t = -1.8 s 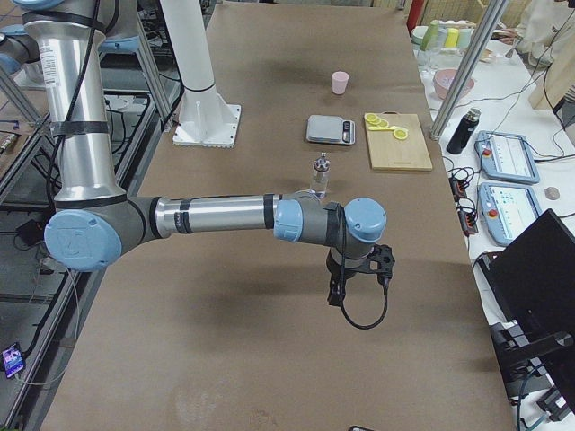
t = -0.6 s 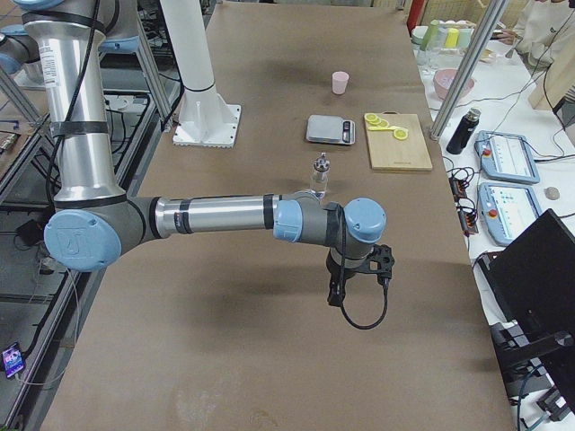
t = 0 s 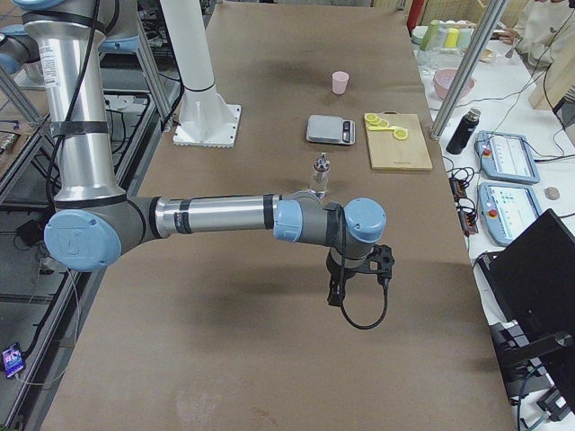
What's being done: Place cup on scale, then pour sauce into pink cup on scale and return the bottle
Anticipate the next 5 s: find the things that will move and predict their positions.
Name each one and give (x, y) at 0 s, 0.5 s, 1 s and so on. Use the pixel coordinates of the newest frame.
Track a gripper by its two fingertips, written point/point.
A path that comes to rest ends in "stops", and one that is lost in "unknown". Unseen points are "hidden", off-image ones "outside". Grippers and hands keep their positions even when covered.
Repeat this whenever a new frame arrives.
pink cup: (340, 83) (340, 83) (340, 83) (340, 83) (340, 83) (340, 83) (340, 83) (340, 83) (341, 80) (345, 75) (348, 71)
robot's left gripper: outside outside outside (347, 16)/(350, 23) (340, 43)/(343, 51) (341, 61)/(344, 70) (341, 68)/(344, 75) (338, 73)/(340, 80) (338, 78)/(338, 78) (345, 64)/(345, 64) (340, 77)/(341, 78)
robot's right gripper: (334, 269)/(332, 300) (334, 268)/(332, 300) (334, 268)/(332, 299) (333, 268)/(331, 299) (333, 267)/(331, 298) (334, 265)/(332, 296) (335, 265)/(333, 296) (334, 265)/(333, 296) (334, 265)/(333, 296) (334, 262)/(333, 293) (336, 254)/(335, 285)

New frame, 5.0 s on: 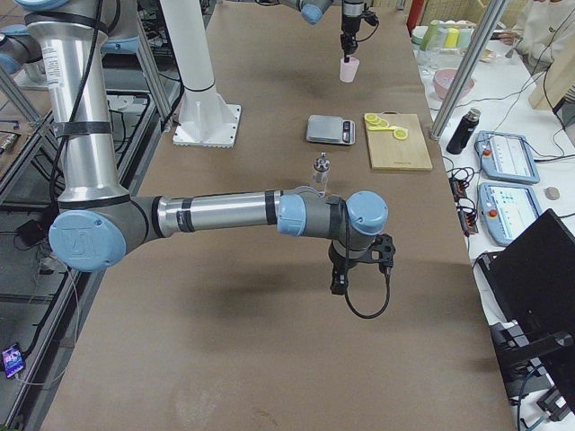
pink cup: (349, 70) (340, 95) (334, 112) (332, 113) stops
robot's left gripper: (341, 76)/(341, 77) (334, 99)/(334, 99) (327, 109)/(327, 109) (325, 109)/(327, 113) (324, 94)/(331, 103) (325, 70)/(332, 79) (330, 59)/(336, 68) (332, 53)/(338, 62) stops
robot's right gripper: (336, 254)/(335, 285) (337, 251)/(337, 282) (338, 250)/(338, 281) (339, 249)/(340, 279) (346, 220)/(351, 250) (350, 163)/(359, 188) (341, 137)/(353, 157) (317, 135)/(328, 155) (300, 150)/(310, 171) (293, 153)/(304, 173) (295, 156)/(303, 175)

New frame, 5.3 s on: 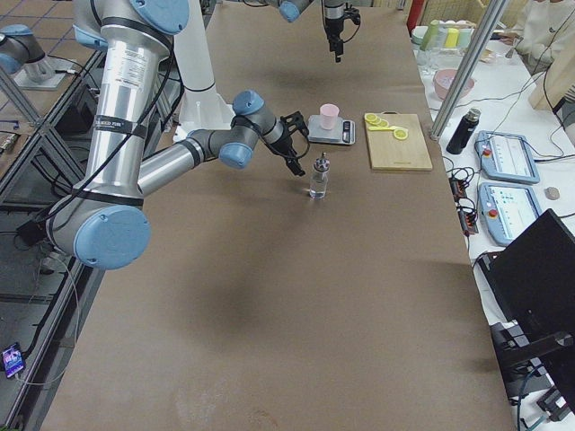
robot's right gripper: (295, 157)/(303, 175) (299, 165)/(307, 183) (299, 169)/(307, 186) (303, 170)/(310, 186) (307, 174)/(316, 190) (310, 172)/(318, 188) (312, 171)/(320, 186) (312, 173)/(320, 188) (314, 173)/(322, 188) (317, 175)/(324, 186) (324, 170)/(331, 179)

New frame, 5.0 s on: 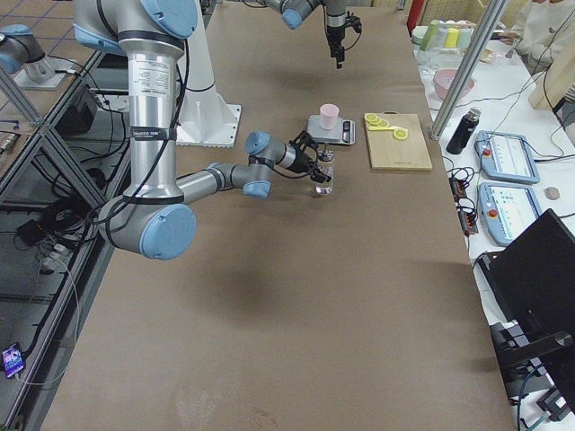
clear glass sauce bottle: (324, 171) (331, 152) (337, 133) (341, 127) (343, 133) (345, 133) (347, 131) stops
robot's left gripper: (332, 60)/(337, 70) (332, 60)/(337, 70) (335, 56)/(339, 67) (340, 46)/(341, 58) stops
robot's right gripper: (323, 170)/(331, 179) (332, 151)/(340, 160) (340, 133)/(347, 137) (337, 129)/(344, 128) (341, 139)/(347, 134) (345, 140)/(351, 133) (348, 137)/(354, 128) (349, 137)/(354, 127) (350, 136)/(355, 125) stops

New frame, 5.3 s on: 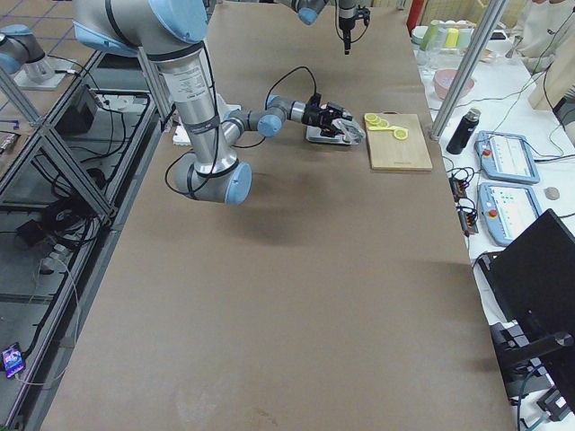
clear glass sauce bottle: (347, 127) (347, 125) (346, 129) (346, 133) (347, 141) (349, 155) (351, 168) (353, 181) (355, 191) (354, 194) (353, 197)
robot's right gripper: (349, 133)/(352, 120) (348, 130)/(352, 118) (346, 133)/(351, 125) (345, 135)/(351, 133) (346, 149)/(351, 153) (351, 168)/(355, 178) (355, 177)/(358, 189) (354, 183)/(356, 196) (354, 191)/(356, 204) stops

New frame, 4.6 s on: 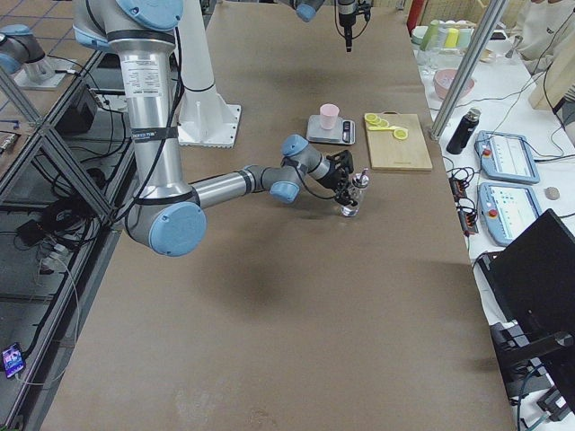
robot's left gripper: (346, 42)/(347, 54) (346, 42)/(347, 53) (346, 42)/(347, 54) (346, 42)/(347, 54) (346, 42)/(347, 54) (346, 42)/(346, 54) (346, 41)/(347, 53) (347, 36)/(349, 47) (349, 9)/(349, 17) outside outside
robot's right gripper: (354, 192)/(356, 205) (354, 193)/(356, 206) (353, 192)/(356, 207) (351, 190)/(353, 208) (336, 185)/(339, 204) (323, 171)/(326, 193) (341, 176)/(349, 198) (350, 201)/(360, 226) (334, 242)/(338, 270) (329, 249)/(331, 278) (330, 248)/(329, 279)

